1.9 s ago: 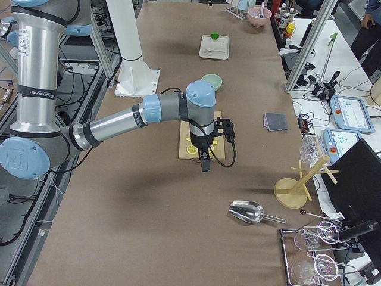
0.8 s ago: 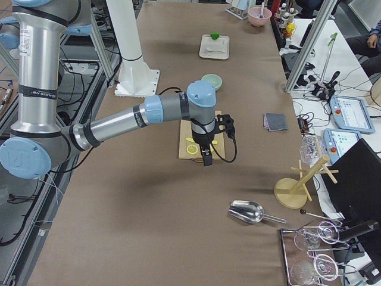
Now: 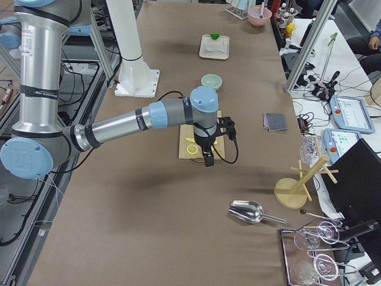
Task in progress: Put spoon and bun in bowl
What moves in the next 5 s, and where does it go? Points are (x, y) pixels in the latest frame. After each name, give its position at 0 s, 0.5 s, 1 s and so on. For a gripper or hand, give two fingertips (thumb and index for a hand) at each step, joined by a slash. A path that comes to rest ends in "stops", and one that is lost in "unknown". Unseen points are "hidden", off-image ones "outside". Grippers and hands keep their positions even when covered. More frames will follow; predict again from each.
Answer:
white spoon: (215, 51) (215, 51) (215, 51) (215, 51) (215, 51) (215, 51) (215, 51) (215, 52) (215, 56) (215, 64) (215, 72)
hand on the left: (376, 48)/(371, 49) outside outside outside (316, 12)/(310, 14) outside outside outside (345, 31)/(341, 32) stops
hand on the right: outside outside outside outside (355, 8)/(353, 13) (362, 17)/(359, 22) (370, 28)/(367, 32) outside outside outside outside
robot's left gripper: outside/(211, 2) (214, 10)/(213, 15) (215, 27)/(213, 33) (213, 38)/(211, 44) (214, 43)/(211, 49) (215, 46)/(213, 52) (216, 49)/(214, 52) (215, 48)/(215, 49) (215, 52)/(215, 54) (211, 66)/(211, 67) (217, 74)/(217, 75)
robot's right gripper: (203, 146)/(208, 164) (203, 131)/(207, 148) (203, 110)/(207, 124) (198, 103)/(201, 115) (195, 102)/(198, 114) (194, 102)/(198, 114) (194, 101)/(198, 113) (195, 102)/(198, 115) (192, 105)/(195, 116) (194, 111)/(198, 122) (195, 113)/(199, 124)

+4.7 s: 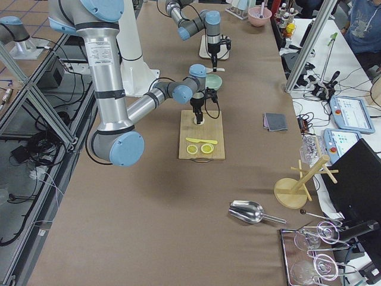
white spoon: (215, 70) (216, 74) (216, 77) (217, 81) (217, 82) (217, 82) hidden hidden hidden hidden (217, 82)
white round bun: (199, 120) (200, 120) (200, 120) (201, 120) (204, 100) (206, 80) hidden hidden hidden hidden (210, 82)
hand on the left: (345, 32)/(342, 33) (344, 31)/(340, 31) (343, 29)/(338, 30) (342, 27)/(336, 29) (338, 30)/(333, 32) (335, 34)/(330, 36) (334, 35)/(329, 38) stops
hand on the right: outside outside outside (352, 36)/(348, 39) (344, 39)/(339, 41) (335, 42)/(329, 44) stops
robot's left gripper: (214, 70)/(214, 71) (218, 75)/(218, 77) (218, 72)/(219, 77) (221, 65)/(223, 72) (225, 41)/(225, 45) (223, 26)/(221, 30) (223, 25)/(221, 30) (223, 25)/(221, 30) (226, 11)/(223, 17) outside/(216, 1) outside
robot's right gripper: (195, 112)/(198, 123) (195, 114)/(199, 124) (196, 117)/(198, 125) (199, 119)/(200, 122) (204, 100)/(205, 103) (206, 75)/(206, 76) (205, 71)/(205, 76) (208, 72)/(207, 83) (216, 101)/(218, 113) (219, 143)/(225, 158) (207, 171)/(214, 189)

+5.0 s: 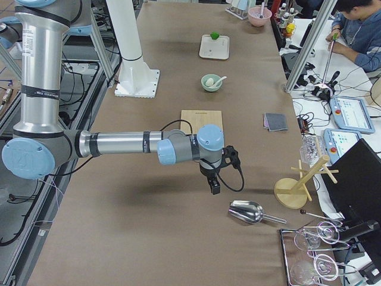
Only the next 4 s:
hand on the right: (334, 42)/(329, 45) (334, 42)/(329, 45) (335, 41)/(330, 44) (337, 40)/(333, 43) (338, 39)/(335, 42) (340, 35)/(337, 38) (342, 33)/(338, 36) (343, 31)/(340, 35) (344, 30)/(340, 34)
robot's right gripper: (207, 171)/(214, 189) (202, 176)/(208, 195) (198, 176)/(204, 196) (194, 176)/(199, 196) stops

